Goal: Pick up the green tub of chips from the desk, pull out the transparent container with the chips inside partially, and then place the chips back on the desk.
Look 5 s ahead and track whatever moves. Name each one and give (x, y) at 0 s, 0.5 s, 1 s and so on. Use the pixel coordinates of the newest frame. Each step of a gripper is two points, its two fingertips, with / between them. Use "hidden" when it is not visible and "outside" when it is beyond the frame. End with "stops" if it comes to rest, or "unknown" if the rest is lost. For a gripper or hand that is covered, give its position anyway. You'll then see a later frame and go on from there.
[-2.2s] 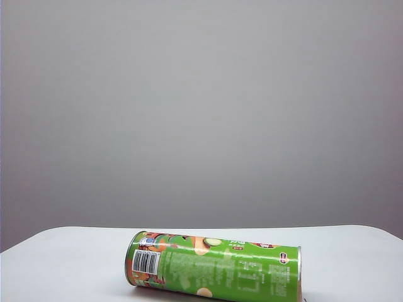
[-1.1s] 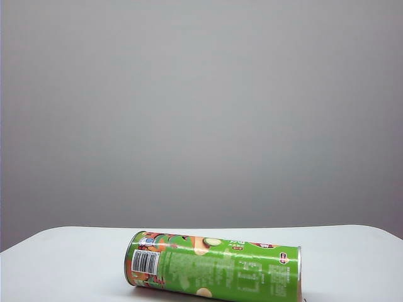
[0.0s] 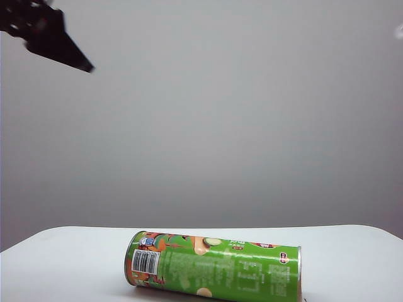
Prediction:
green chips tub: (213, 267) (213, 267) (213, 267) (213, 267) (213, 267) (214, 266) (210, 250) (207, 204) (219, 119) (244, 69) (254, 72)
robot's left gripper: (93, 70)/(94, 70) (140, 148)/(138, 151) (180, 182)/(168, 194) (191, 203)/(170, 216) (194, 245)/(176, 261) (193, 270)/(180, 292) (183, 273)/(175, 287) (183, 219)/(176, 230) (198, 128)/(193, 129) (216, 111)/(212, 109) (219, 111)/(217, 114)
robot's right gripper: outside (381, 95)/(382, 96) (372, 110)/(373, 111) (373, 115)/(374, 116) (375, 117)/(376, 118) (377, 119)/(378, 120) (378, 120)/(379, 121) (388, 130)/(389, 131) (355, 26)/(362, 43) outside/(355, 9) outside/(356, 17)

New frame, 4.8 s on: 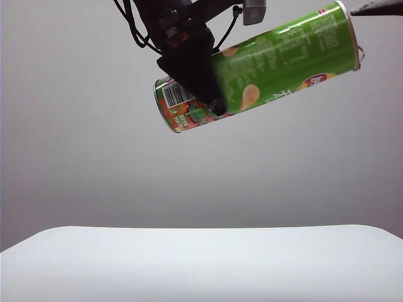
green chips tub: (258, 68) (252, 74) (260, 69) (268, 65) (255, 72) (259, 80) (271, 78) (273, 84) (268, 84) (195, 120) (220, 106)
robot's left gripper: (224, 109)/(221, 111) (219, 111)/(217, 114) (224, 108)/(222, 111) (235, 102)/(234, 106) (216, 110)/(214, 114) (226, 118)/(224, 122) (239, 115)/(238, 119) (241, 119)/(241, 124) (231, 121)/(229, 126) (177, 141)/(173, 145) (193, 135)/(190, 138)
robot's right gripper: outside/(355, 12) (354, 6)/(359, 25) (352, 23)/(357, 41) (347, 26)/(352, 43) (349, 33)/(355, 50) (348, 27)/(353, 44) (344, 30)/(349, 47) (334, 47)/(335, 51) (341, 45)/(342, 47) (346, 45)/(347, 47) (335, 52)/(341, 69)

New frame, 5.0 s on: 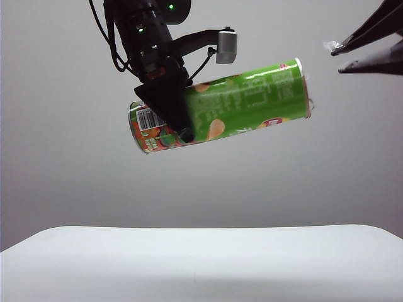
green chips tub: (220, 106) (232, 99) (231, 101) (226, 105) (227, 104) (231, 101) (236, 100) (240, 98) (240, 99) (234, 101) (227, 100)
robot's left gripper: (192, 135)/(188, 139) (205, 130)/(202, 133) (201, 133)/(198, 136) (199, 134)/(195, 138) (198, 134)/(194, 138) (202, 133)/(199, 135) (208, 132)/(204, 134) (210, 131)/(207, 133) (204, 134)/(201, 136) (199, 134)/(196, 136) (190, 131)/(187, 132)
robot's right gripper: (336, 50)/(342, 67) (323, 58)/(329, 75) (322, 54)/(327, 71) (321, 51)/(326, 69) (320, 48)/(325, 66) (321, 53)/(325, 67) (318, 62)/(322, 76) (307, 64)/(308, 68) (329, 62)/(329, 65) (331, 63)/(332, 66) (336, 71)/(337, 73)

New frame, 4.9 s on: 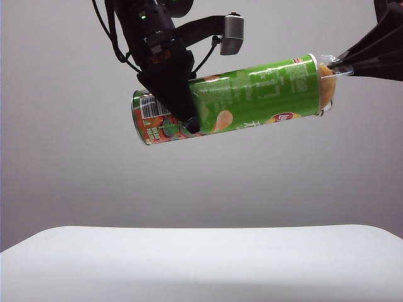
green chips tub: (227, 100) (226, 101) (211, 107) (204, 110) (213, 103) (213, 101) (179, 115) (168, 143) (171, 153) (173, 176) (166, 209)
transparent tray of chips: (253, 96) (254, 98) (267, 103) (278, 105) (285, 94) (285, 91) (239, 109) (227, 138) (230, 145) (231, 166) (227, 201)
robot's left gripper: (190, 131)/(187, 132) (189, 131)/(186, 131) (177, 135)/(175, 135) (181, 133)/(179, 131) (190, 130)/(189, 126) (187, 131)/(185, 129) (157, 134)/(156, 134) (145, 166)/(144, 167) (146, 177)/(145, 180) (150, 195)/(151, 200) (142, 226)/(142, 235)
robot's right gripper: (336, 70)/(337, 73) (338, 76)/(339, 78) (353, 83)/(354, 85) (350, 81)/(351, 83) (346, 72)/(354, 91) (344, 57)/(358, 94) (366, 34)/(378, 67) (375, 17)/(396, 45) (386, 66)/outside (365, 41)/(398, 47) (372, 46)/outside

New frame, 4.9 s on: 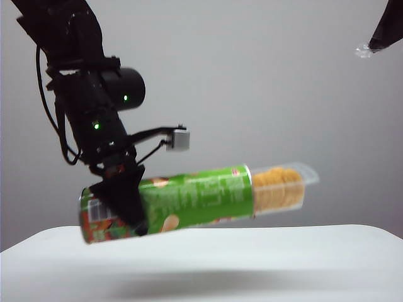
green chips tub: (167, 204) (155, 247) (156, 261) stops
transparent tray of chips: (228, 195) (217, 244) (214, 254) stops
robot's left gripper: (145, 219)/(146, 227) (130, 260)/(130, 273) (130, 258)/(133, 274) (125, 209)/(132, 228) (25, 25)/(53, 33) outside outside outside outside outside outside
robot's right gripper: (372, 46)/outside (371, 46)/outside (378, 89)/outside (372, 79)/outside outside outside outside outside outside stops

